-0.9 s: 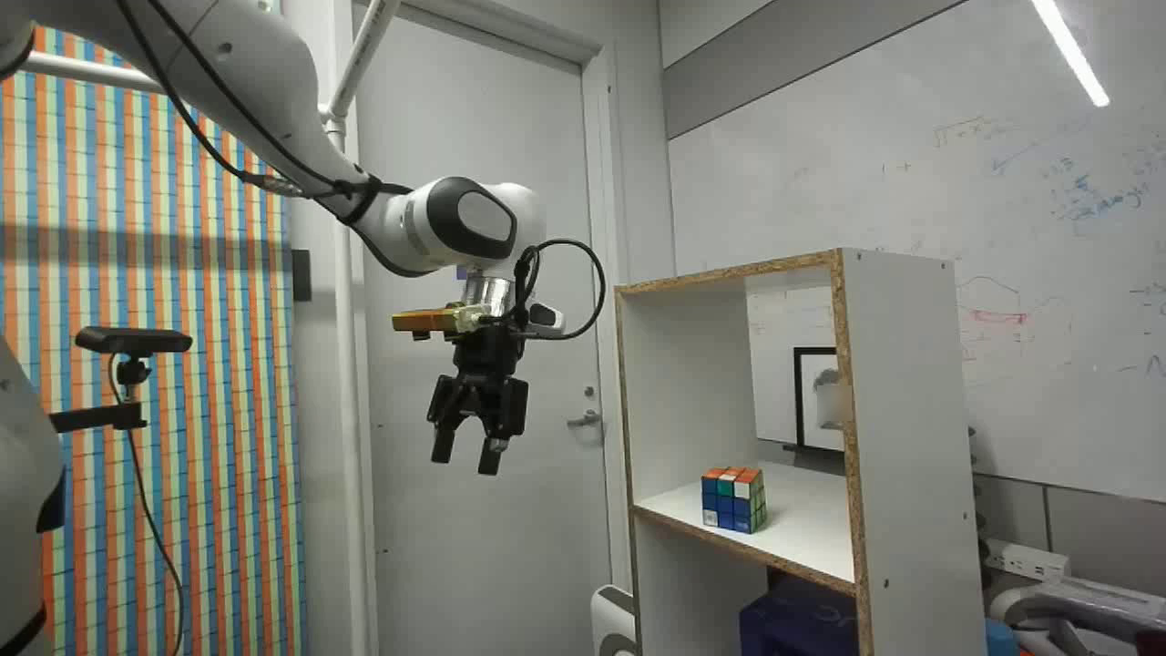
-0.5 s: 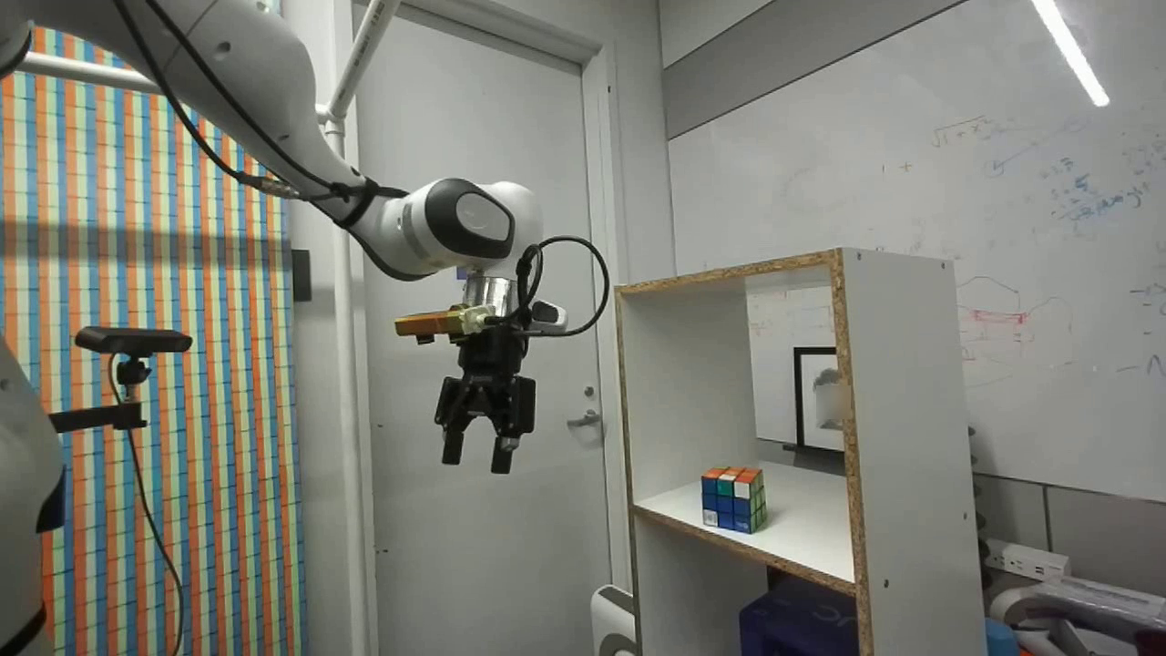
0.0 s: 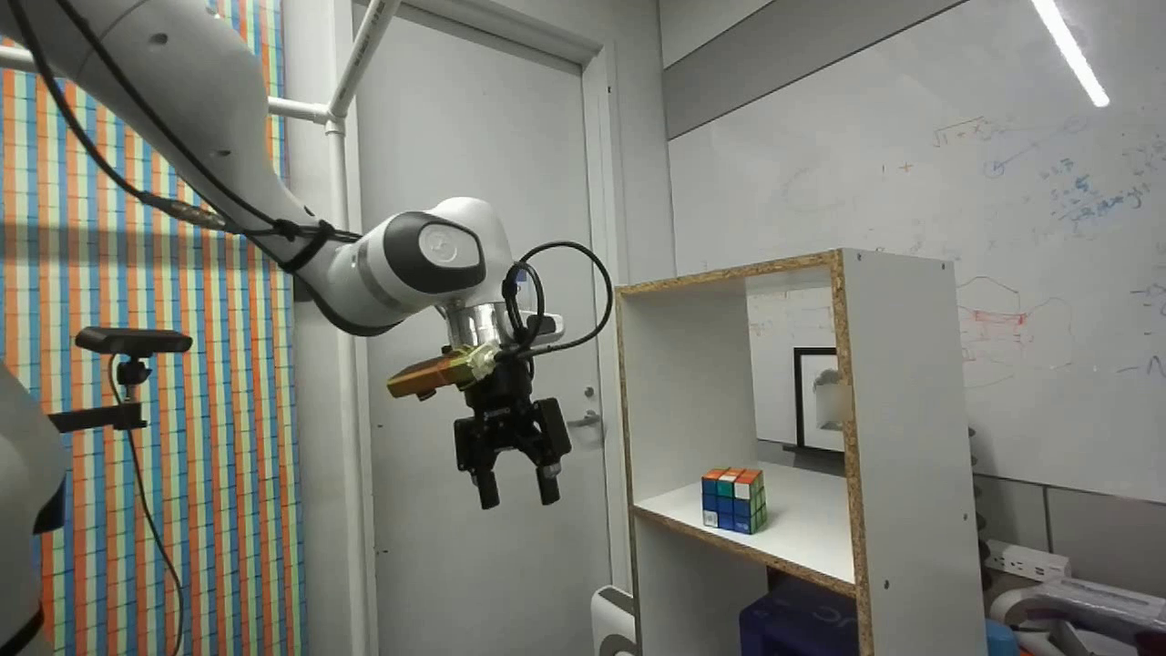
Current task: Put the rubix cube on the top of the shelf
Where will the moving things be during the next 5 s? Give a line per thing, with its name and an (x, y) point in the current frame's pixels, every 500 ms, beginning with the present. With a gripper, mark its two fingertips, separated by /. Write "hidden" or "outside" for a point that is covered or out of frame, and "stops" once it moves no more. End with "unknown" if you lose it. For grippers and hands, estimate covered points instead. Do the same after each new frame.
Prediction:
Rubik's cube: (732, 499) (732, 499) (732, 499) (732, 499) (732, 499) (731, 499) (730, 498) (729, 498) (677, 492) (602, 416) (615, 349)
gripper: (551, 498)/(495, 503) (598, 495)/(544, 483) (635, 482)/(568, 459) (684, 480)/(614, 462) (759, 511)/(686, 494) (766, 500)/(697, 486) (770, 499)/(704, 486) (754, 505)/(711, 494) (703, 508)/(662, 496) (617, 443)/(584, 433) (574, 290)/(551, 289)

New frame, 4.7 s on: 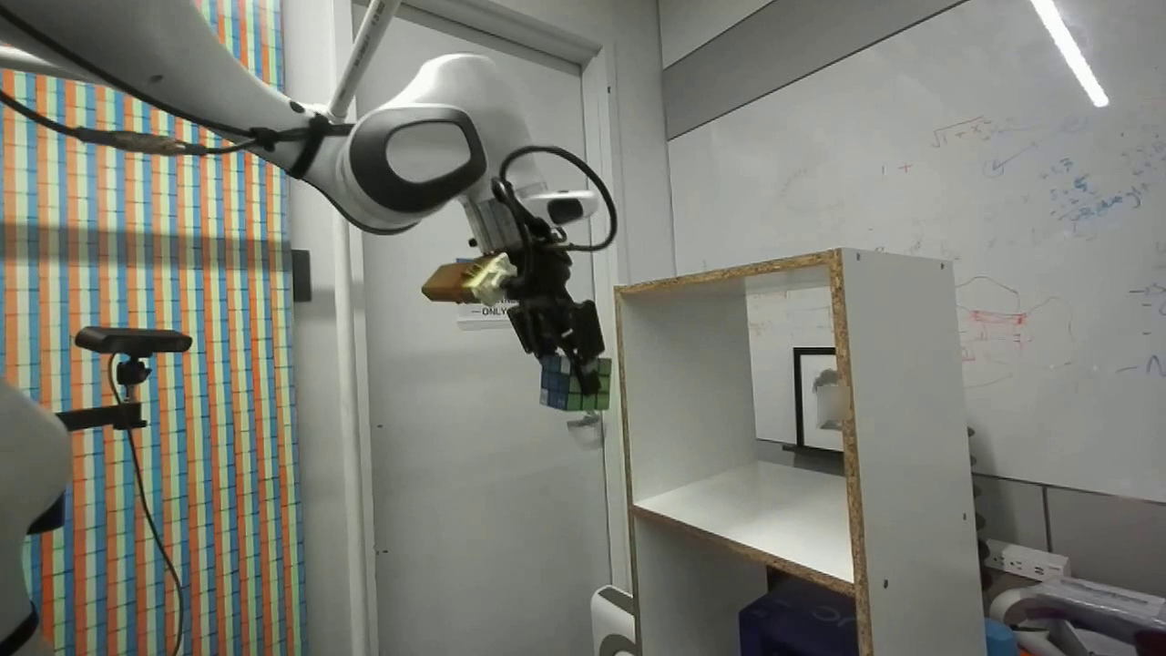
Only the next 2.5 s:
Rubik's cube: (576, 383) (634, 332) (693, 282) (732, 248) stops
gripper: (594, 394)/(564, 387) (584, 246)/(561, 248) (681, 214)/(657, 216) (754, 254)/(728, 253) (681, 236)/(652, 240) (564, 224)/(544, 236)

